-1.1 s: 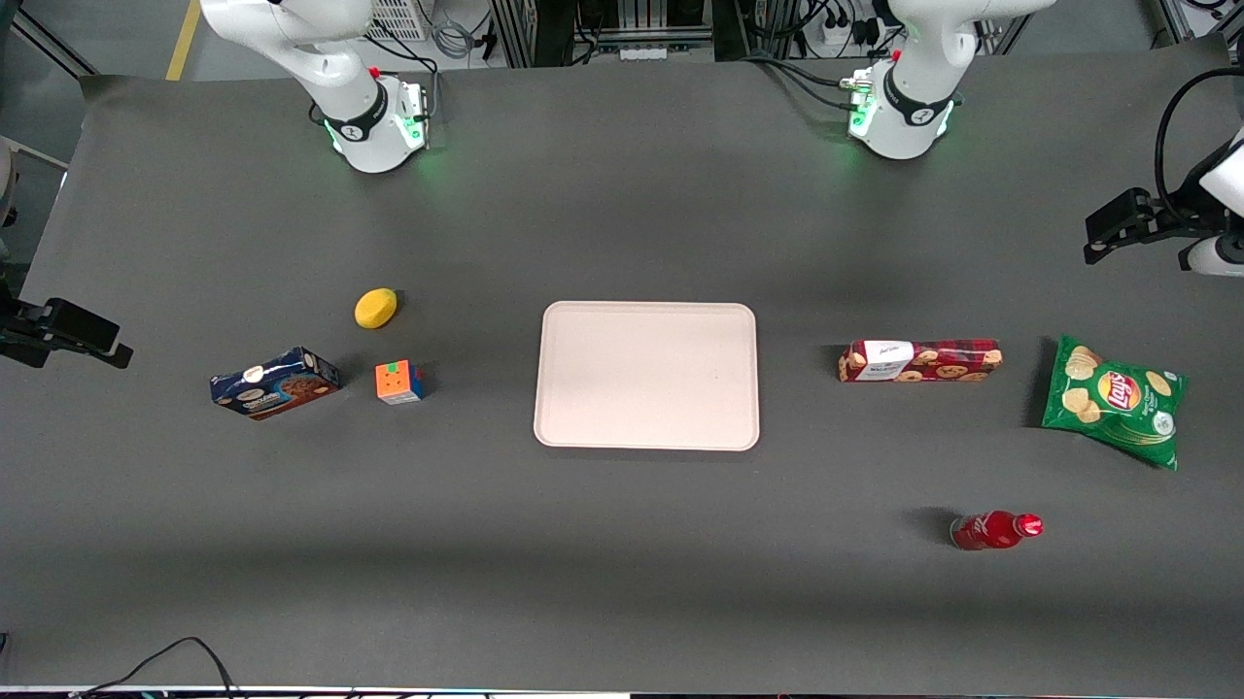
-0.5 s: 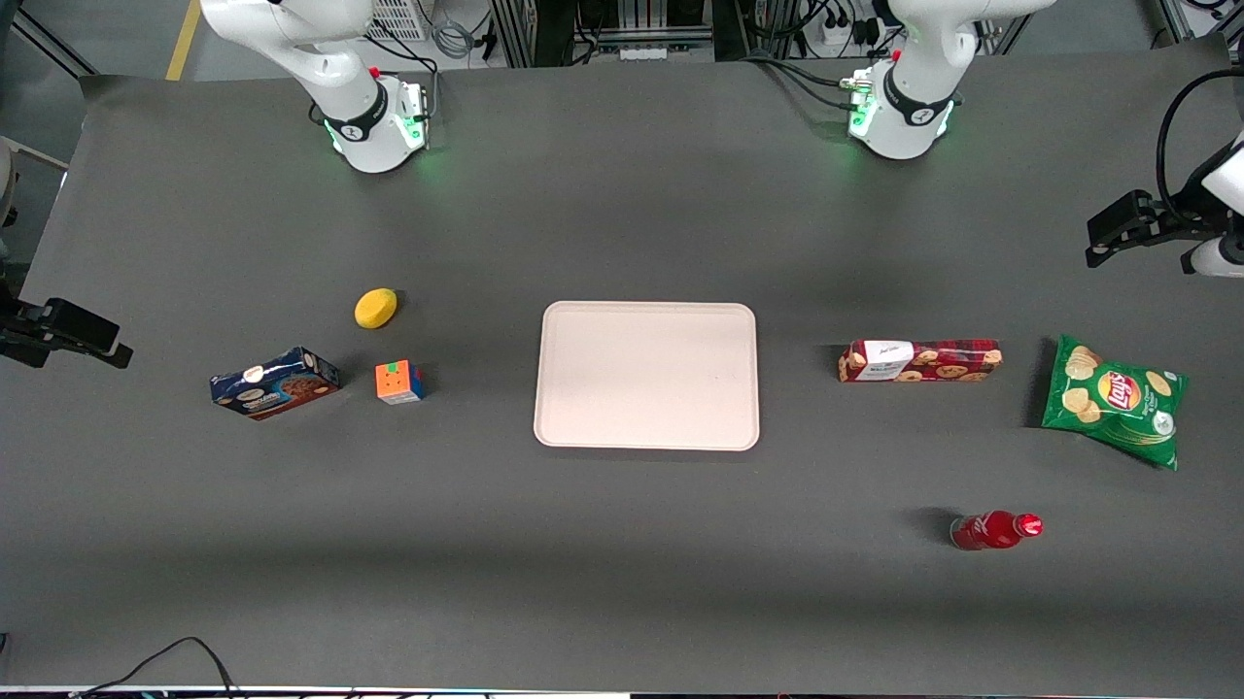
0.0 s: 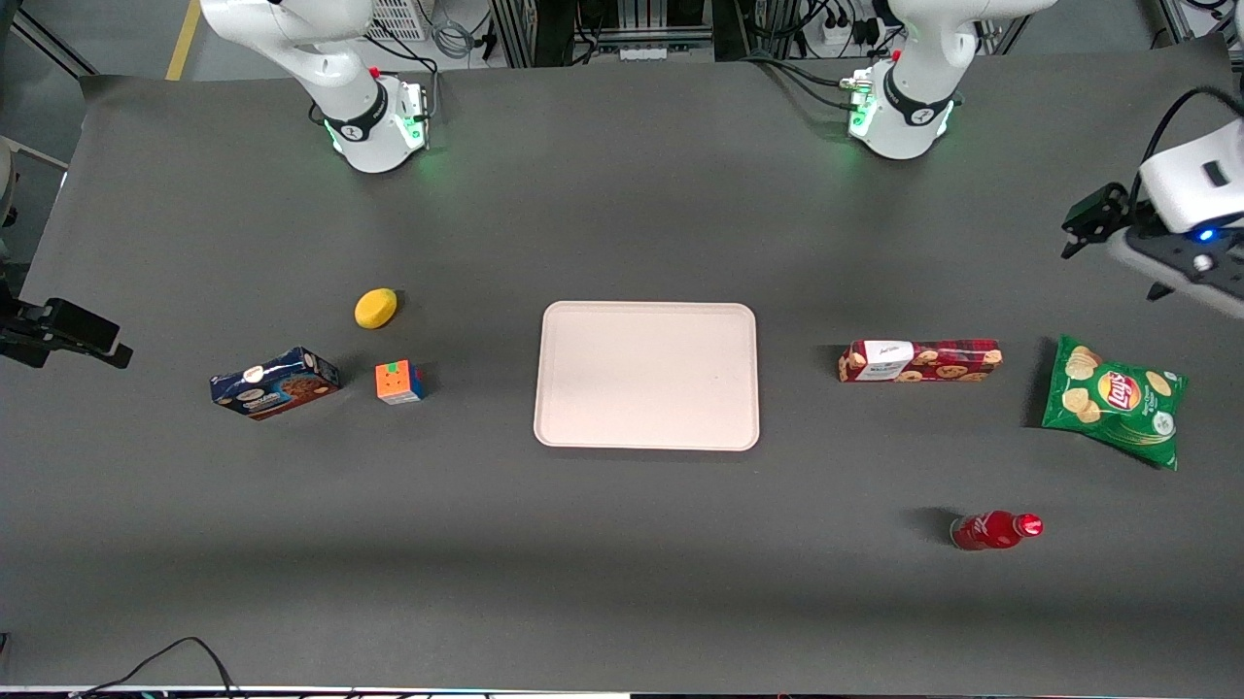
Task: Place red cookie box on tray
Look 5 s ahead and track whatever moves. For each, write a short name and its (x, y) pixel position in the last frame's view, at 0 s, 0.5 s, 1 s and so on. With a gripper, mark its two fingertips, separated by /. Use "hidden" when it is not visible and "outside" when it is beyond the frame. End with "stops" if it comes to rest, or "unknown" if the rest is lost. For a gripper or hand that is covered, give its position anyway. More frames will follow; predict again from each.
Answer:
red cookie box: (919, 361) (919, 361) (919, 361) (919, 361) (919, 361) (919, 361) (922, 362) (908, 362) (874, 359) (821, 358) (747, 361)
gripper: (1068, 253)/(1147, 291) (1007, 306)/(1049, 362) (945, 311)/(969, 363) (929, 323)/(946, 373) (920, 328)/(935, 376) (913, 337)/(927, 378) (919, 354)/(923, 367) (937, 354)/(942, 363) (921, 357)/(927, 364) (775, 342)/(783, 347) (723, 354)/(731, 356)

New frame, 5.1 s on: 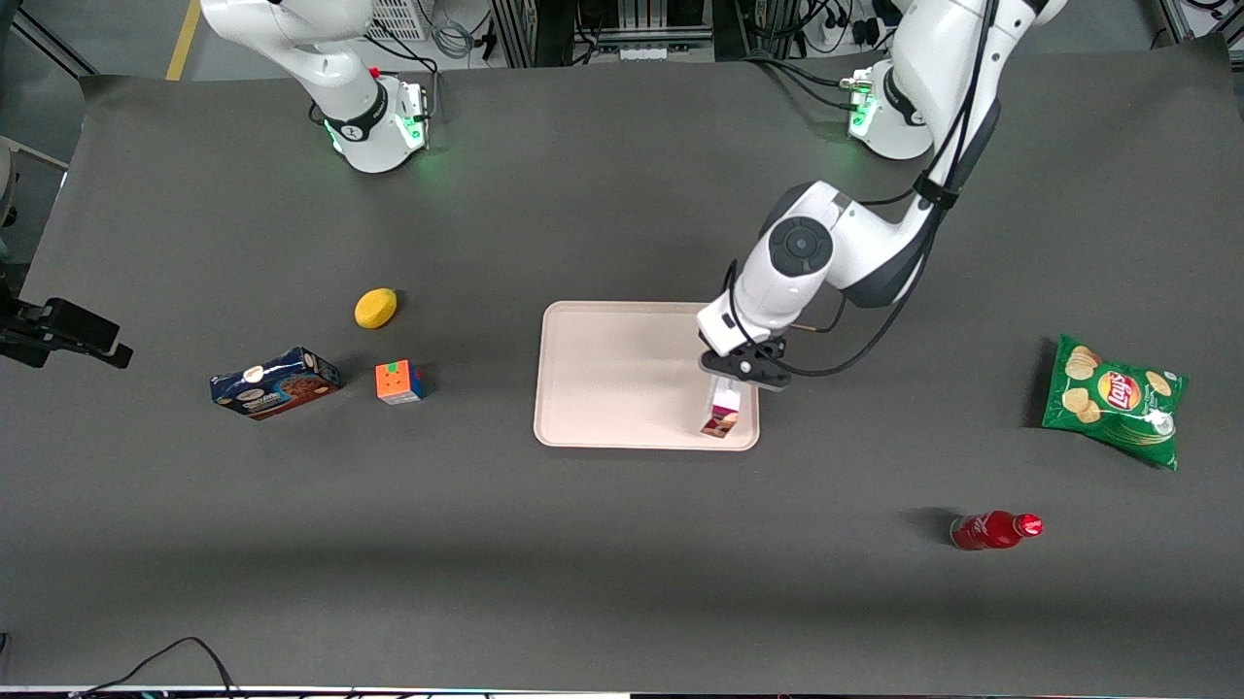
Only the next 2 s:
gripper: (727, 357)/(734, 359) (727, 356)/(734, 357) (724, 354)/(732, 354) (716, 356)/(738, 357) (726, 381)/(781, 382)

